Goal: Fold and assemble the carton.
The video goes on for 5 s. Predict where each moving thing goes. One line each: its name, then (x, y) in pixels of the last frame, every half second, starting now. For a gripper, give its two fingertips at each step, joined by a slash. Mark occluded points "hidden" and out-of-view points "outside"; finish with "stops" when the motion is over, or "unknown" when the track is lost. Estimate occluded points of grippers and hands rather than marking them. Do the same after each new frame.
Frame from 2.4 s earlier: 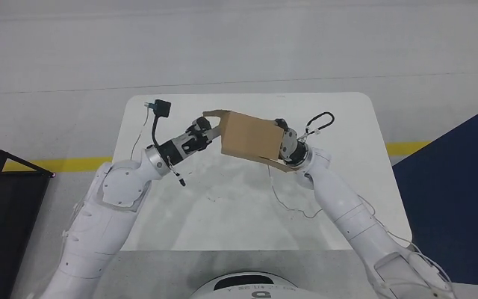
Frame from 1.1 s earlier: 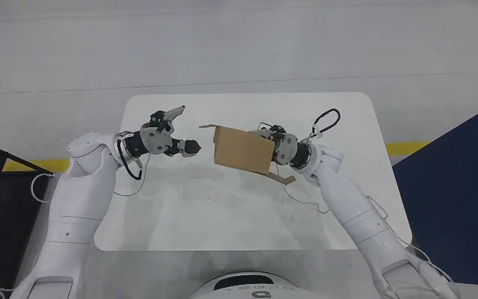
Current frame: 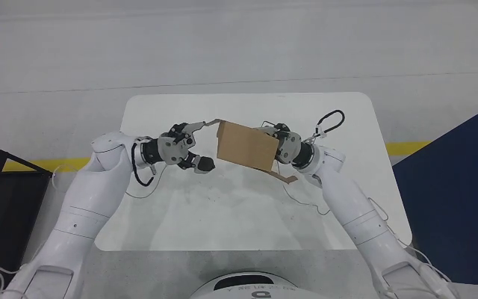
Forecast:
brown cardboard carton: (247, 147) (247, 147) (246, 147) (247, 147) (248, 148) (249, 148) (248, 148) (248, 149) (256, 142) (255, 140) (253, 140)
robot's left gripper: (214, 168)/(199, 117) (217, 178)/(207, 128) (221, 188)/(215, 140) (202, 166)/(182, 113) (216, 168)/(208, 112) (213, 181)/(211, 128) (210, 178)/(204, 124) (215, 174)/(219, 121) (214, 178)/(218, 127) (214, 175)/(214, 123) (216, 178)/(218, 126)

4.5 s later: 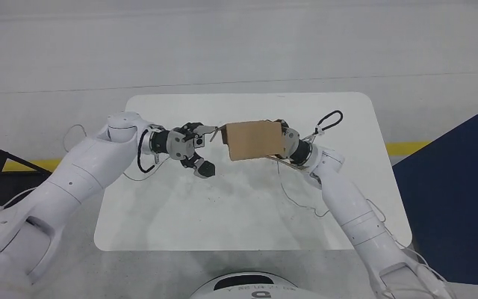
robot's left gripper: (214, 175)/(214, 123) (216, 178)/(218, 126) (218, 179)/(218, 127) (218, 181)/(220, 130) (222, 180)/(225, 130) (223, 181)/(227, 131) (214, 180)/(212, 130) (214, 166)/(205, 116) (223, 162)/(215, 115) (226, 167)/(225, 122) (226, 164)/(227, 125)
robot's right gripper: (251, 121)/(251, 122) (251, 123)/(250, 124) (252, 123)/(252, 124) (252, 123)/(252, 123) (250, 124)/(249, 124) (251, 124)/(250, 124) (261, 121)/(261, 121) (263, 117)/(263, 117) (259, 112)/(259, 113) stops

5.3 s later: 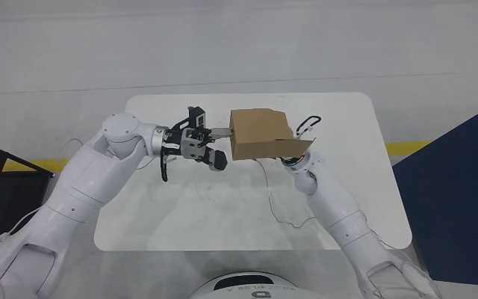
brown cardboard carton: (263, 135) (256, 130) (256, 119) (255, 128) (254, 135) (254, 139) stops
robot's left gripper: (226, 163)/(230, 128) (199, 144)/(185, 104) (180, 148)/(157, 108) stops
robot's right gripper: (256, 113)/(256, 113) (253, 112)/(252, 112) (257, 94)/(257, 94) (248, 101)/(248, 102) (261, 126)/(260, 126) (275, 124)/(254, 132) (285, 111)/(255, 117) (282, 113)/(271, 95) (277, 112)/(273, 91) (282, 116)/(281, 86) (274, 103)/(297, 57)

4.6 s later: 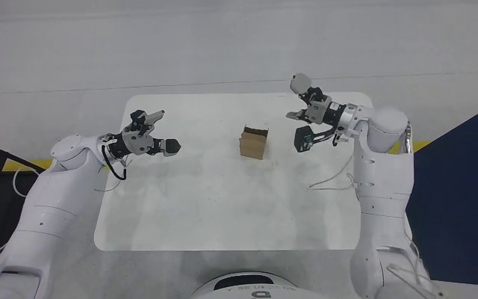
robot's right gripper: (287, 116)/(290, 79) (271, 98)/(297, 52) (269, 95)/(297, 49) (260, 93)/(288, 45) (290, 78)/(318, 30) (299, 72)/(327, 26) (318, 53)/(306, 35) (323, 48)/(278, 72) (321, 51)/(275, 73) (311, 35)/(275, 84) (274, 77)/(301, 101)

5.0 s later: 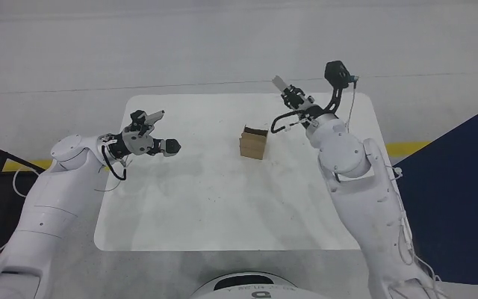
brown cardboard carton: (253, 143) (253, 143) (253, 143) (253, 143) (252, 143) (251, 143) (250, 143) (250, 143) (249, 142) (246, 137) (252, 130)
robot's right gripper: (274, 77)/(301, 101) (250, 119)/(288, 122) (239, 143)/(279, 142) (238, 133)/(268, 152) (250, 130)/(264, 146) (248, 126)/(258, 149) (247, 129)/(257, 157) (248, 122)/(255, 161) (248, 126)/(252, 156) (246, 140)/(246, 142) (253, 146)/(254, 147)

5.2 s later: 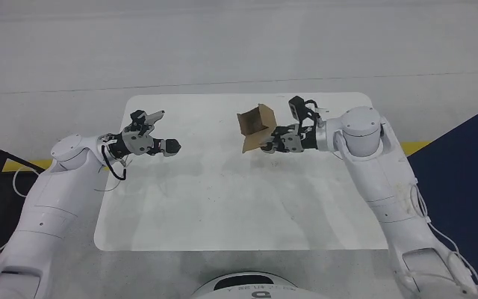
brown cardboard carton: (258, 126) (256, 159) (242, 181) (244, 183) (247, 191) (251, 217) (252, 217) (252, 218) (252, 218) (252, 209) (251, 189)
robot's right gripper: (258, 141)/(259, 142) (266, 174)/(267, 175) (261, 192)/(262, 192) (262, 192)/(262, 192) (256, 188)/(268, 196) (266, 155)/(284, 178) (261, 159)/(284, 173) (252, 199)/(285, 180) (259, 224)/(283, 192) (260, 222)/(278, 197) (260, 193)/(286, 177)

